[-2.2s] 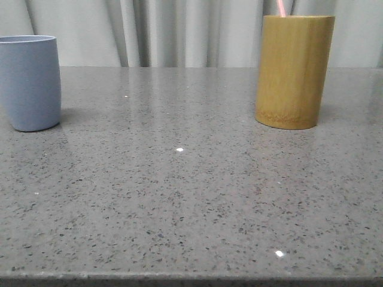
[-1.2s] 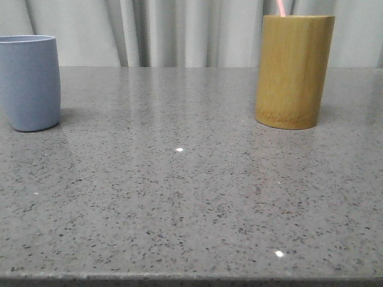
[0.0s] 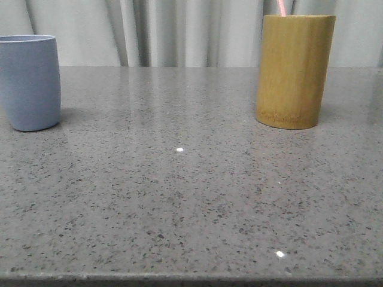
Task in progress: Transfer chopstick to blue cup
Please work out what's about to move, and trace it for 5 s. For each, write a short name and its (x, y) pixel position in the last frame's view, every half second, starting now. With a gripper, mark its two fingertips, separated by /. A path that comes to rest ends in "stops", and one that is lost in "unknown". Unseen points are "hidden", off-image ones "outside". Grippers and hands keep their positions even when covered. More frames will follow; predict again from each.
blue cup: (29, 83) (29, 83) (29, 83) (29, 83) (29, 81) (29, 79) (55, 74) (120, 62) (162, 61) (167, 71) (167, 77)
black gripper: outside outside outside outside outside outside (25, 56)/(30, 51) (88, 51)/(95, 46) (130, 54)/(138, 49) (134, 50)/(155, 44) (133, 46)/(164, 39)

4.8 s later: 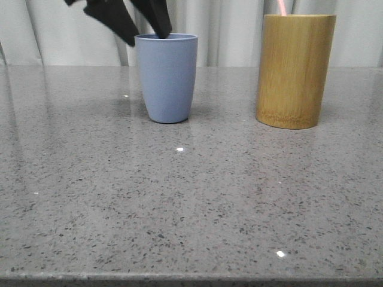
pink chopstick: (291, 51) (291, 51) (291, 51) (291, 51) (291, 51) (291, 50) (294, 41) (296, 14) hidden hidden (163, 24)

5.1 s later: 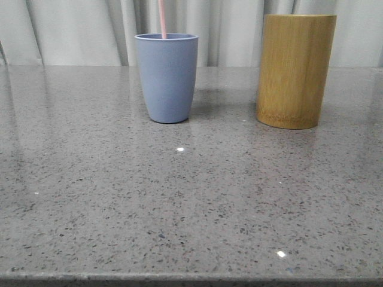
pink chopstick: (163, 24) (161, 39) (159, 48) stops

